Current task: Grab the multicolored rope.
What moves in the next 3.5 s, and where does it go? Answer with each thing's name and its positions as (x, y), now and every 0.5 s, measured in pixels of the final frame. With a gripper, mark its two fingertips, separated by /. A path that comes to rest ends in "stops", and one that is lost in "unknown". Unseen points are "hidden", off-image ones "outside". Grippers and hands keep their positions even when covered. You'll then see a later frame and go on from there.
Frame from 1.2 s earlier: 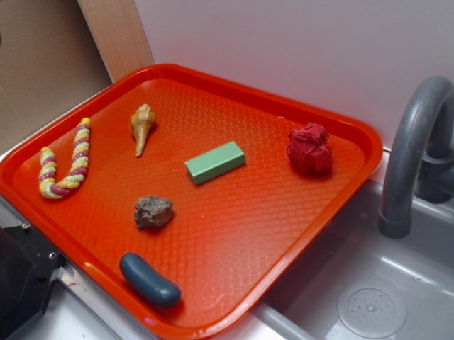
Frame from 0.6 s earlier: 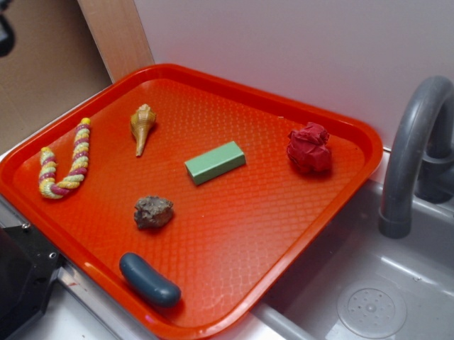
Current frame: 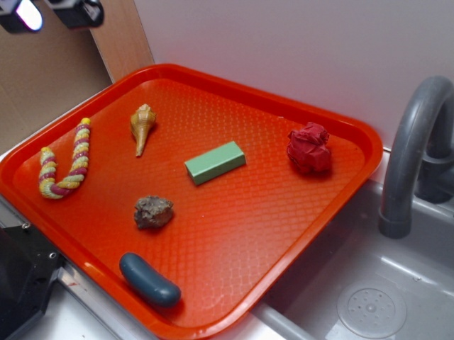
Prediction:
multicolored twisted rope: (67, 166) (67, 166) (67, 166) (67, 166) (65, 166) (62, 166) (79, 132) (79, 74)
black robot gripper: (28, 29)/(86, 25) (38, 69)/(88, 70) (48, 110)/(91, 115) (63, 134)/(104, 141) (72, 142)/(99, 152) (77, 144)/(90, 156) (94, 105)/(107, 116) outside

